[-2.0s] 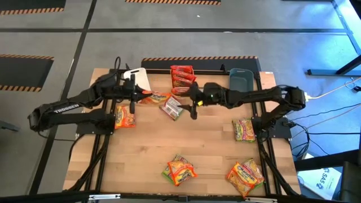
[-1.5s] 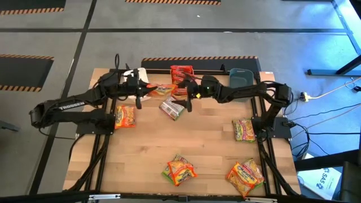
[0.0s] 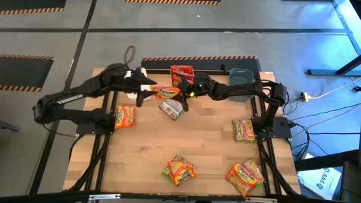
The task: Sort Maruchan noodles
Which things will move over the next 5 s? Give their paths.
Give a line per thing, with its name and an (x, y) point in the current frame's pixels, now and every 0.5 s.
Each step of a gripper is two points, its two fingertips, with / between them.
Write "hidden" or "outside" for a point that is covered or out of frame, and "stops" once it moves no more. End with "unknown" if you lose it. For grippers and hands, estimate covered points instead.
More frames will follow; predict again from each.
orange Maruchan noodle packet: (167, 92) (167, 95) (167, 95) (165, 93) (154, 88) (144, 81) (135, 76) (138, 74) (140, 72) (138, 73) (136, 76)
robot's left gripper: (157, 84)/(158, 92) (167, 88)/(168, 97) (168, 94)/(169, 102) (167, 95)/(168, 99) (158, 91)/(158, 91) (142, 76)/(142, 76) (136, 75)/(136, 75) (140, 72)/(140, 73) (143, 68)/(143, 69) (138, 71)/(138, 71) (136, 75)/(136, 76)
robot's right gripper: (167, 98)/(167, 94) (168, 100)/(167, 97) (168, 100)/(167, 97) (168, 101)/(167, 95) (178, 97)/(179, 88) (183, 104)/(182, 95) stops

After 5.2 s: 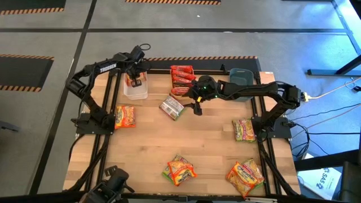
orange Maruchan noodle packet: (125, 117) (125, 117) (125, 117) (125, 117) (125, 117) (126, 117) (140, 123) (156, 130) (155, 132) stops
robot's left gripper: (136, 76)/(136, 76) (135, 71)/(137, 74) (138, 67)/(140, 71) (158, 93)/(159, 97) (144, 115)/(147, 119) (122, 114)/(126, 118) (149, 127)/(150, 131) (153, 130)/(154, 135) (153, 117)/(156, 123) (144, 118)/(148, 125) (150, 126)/(153, 131)
robot's right gripper: (183, 105)/(183, 97) (183, 107)/(182, 98) (183, 107)/(182, 98) (183, 110)/(182, 101) (181, 118)/(180, 109) (181, 128)/(180, 119) (182, 136)/(181, 127) (178, 135)/(177, 126) (173, 138)/(172, 129) (167, 140)/(166, 132) (165, 141)/(164, 133)

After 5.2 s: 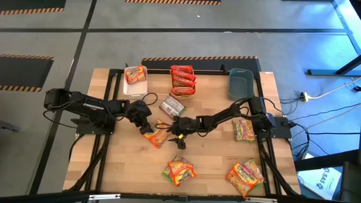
orange Maruchan noodle packet: (157, 134) (158, 133) (159, 133) (161, 131) (162, 128) (158, 117) (144, 92) (135, 79) (136, 81) stops
robot's left gripper: (151, 127)/(153, 132) (154, 127)/(157, 130) (155, 131)/(159, 134) (158, 131)/(160, 134) (160, 130)/(160, 132) (159, 112)/(159, 115) (135, 75)/(135, 78) (135, 77)/(135, 80) (135, 78)/(135, 80) (136, 76)/(137, 81) (139, 71)/(140, 77)
robot's right gripper: (168, 140)/(167, 132) (168, 139)/(168, 131) (168, 139)/(167, 131) (168, 139)/(167, 131) (176, 129)/(174, 120) (192, 114)/(190, 104) (194, 117)/(193, 108) (196, 118)/(195, 109) (196, 118)/(195, 109) (197, 122)/(195, 113) (196, 121)/(195, 113)

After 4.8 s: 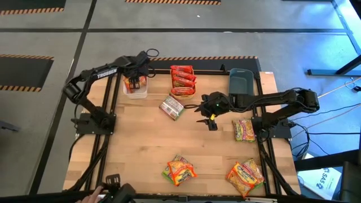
orange Maruchan noodle packet: (242, 179) (242, 179) (242, 179) (242, 179) (242, 179) (241, 180) (240, 180) (234, 178) (228, 176) (216, 160) (203, 143)
robot's left gripper: (134, 72)/(135, 78) (154, 80)/(156, 85) (169, 118)/(169, 123) (168, 132)/(168, 139) (168, 138)/(168, 145) (167, 139)/(167, 146) (167, 138)/(167, 145) (167, 137)/(167, 144) (173, 143)/(172, 150) (173, 144)/(173, 151) (174, 140)/(174, 147)
robot's right gripper: (197, 122)/(195, 113) (194, 120)/(193, 112) (195, 134)/(194, 126) (216, 173)/(216, 166) (244, 183)/(246, 180) (234, 171)/(235, 169) (244, 179)/(244, 178) (217, 155)/(217, 154) (230, 180)/(230, 180) (219, 162)/(219, 161) (200, 138)/(200, 137)

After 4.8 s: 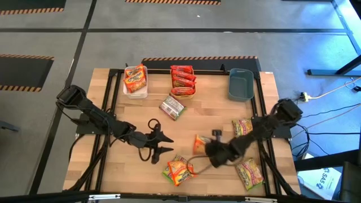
orange Maruchan noodle packet: (205, 146) (199, 138) (197, 135) (196, 134) (195, 134) (195, 134) (195, 133) (194, 133) (193, 131) (191, 128) (188, 127)
robot's left gripper: (174, 142)/(174, 149) (176, 133)/(176, 140) (183, 134)/(184, 140) (180, 122)/(183, 127) (186, 132)/(187, 138) (186, 136)/(187, 142) (186, 136)/(187, 142) (186, 136)/(187, 142) (184, 137)/(185, 143) (181, 126)/(182, 133) (188, 122)/(188, 131)
robot's right gripper: (208, 145)/(208, 145) (198, 129)/(198, 129) (204, 126)/(204, 125) (208, 133)/(208, 133) (205, 125)/(206, 123) (200, 132)/(203, 126) (196, 135)/(199, 130) (193, 134)/(196, 130) (194, 131)/(194, 130) (192, 127)/(192, 126) (190, 129)/(190, 128)

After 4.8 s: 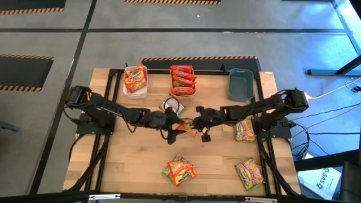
orange Maruchan noodle packet: (188, 127) (189, 128) (190, 128) (190, 128) (189, 127) hidden (169, 116) (152, 97) (151, 91) (160, 95) (169, 99)
robot's left gripper: (185, 123)/(186, 131) (188, 115)/(190, 125) (193, 122)/(194, 131) (190, 124)/(191, 131) (191, 125)/(191, 128) (191, 125)/(191, 125) (175, 117)/(175, 117) (155, 95)/(155, 96) (140, 81)/(141, 81) (156, 91)/(156, 92) (170, 98)/(170, 98)
robot's right gripper: (190, 128)/(190, 127) (191, 129)/(190, 128) (191, 128)/(190, 127) (191, 128)/(190, 127) (191, 130)/(190, 126) (197, 131)/(196, 123) (202, 122)/(202, 114) (197, 109)/(198, 102) (197, 106)/(199, 99) (193, 104)/(194, 97) (183, 106)/(183, 96)

